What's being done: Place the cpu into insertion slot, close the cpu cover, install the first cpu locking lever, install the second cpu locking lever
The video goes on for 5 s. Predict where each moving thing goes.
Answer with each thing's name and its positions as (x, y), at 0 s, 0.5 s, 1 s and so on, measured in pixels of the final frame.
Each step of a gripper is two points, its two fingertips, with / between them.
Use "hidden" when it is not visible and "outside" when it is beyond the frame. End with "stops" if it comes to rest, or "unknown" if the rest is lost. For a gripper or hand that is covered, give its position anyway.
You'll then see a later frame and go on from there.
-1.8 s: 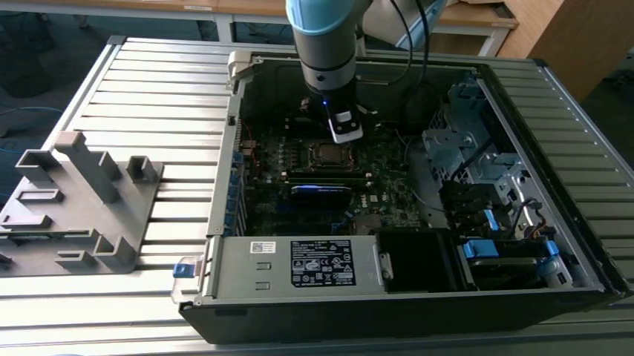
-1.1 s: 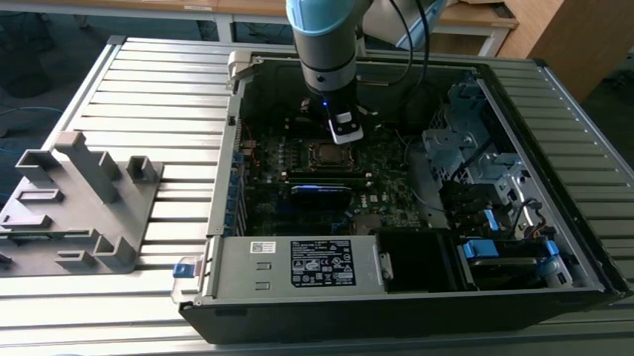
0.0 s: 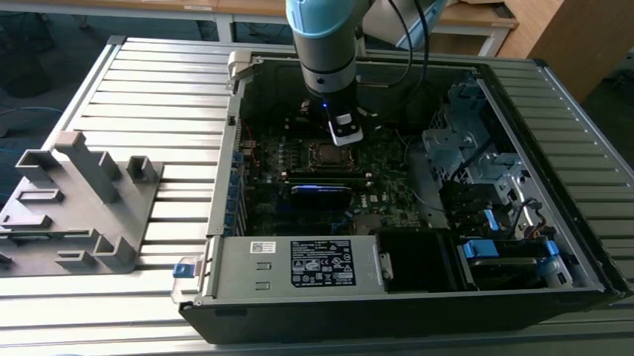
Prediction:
metal cpu locking lever: (349, 137) (349, 137) (347, 136) (346, 136) (345, 136) (343, 137) (341, 138) (340, 139) (338, 140) stops
gripper: (341, 138)/(341, 138) (341, 137)/(341, 137) (342, 133)/(342, 133) (342, 130)/(342, 130) (343, 132)/(342, 132) (343, 138)/(343, 138) (343, 144)/(343, 144) (342, 148)/(342, 148) (340, 148)/(339, 148) (333, 150)/(333, 149) (332, 150)/(332, 150)

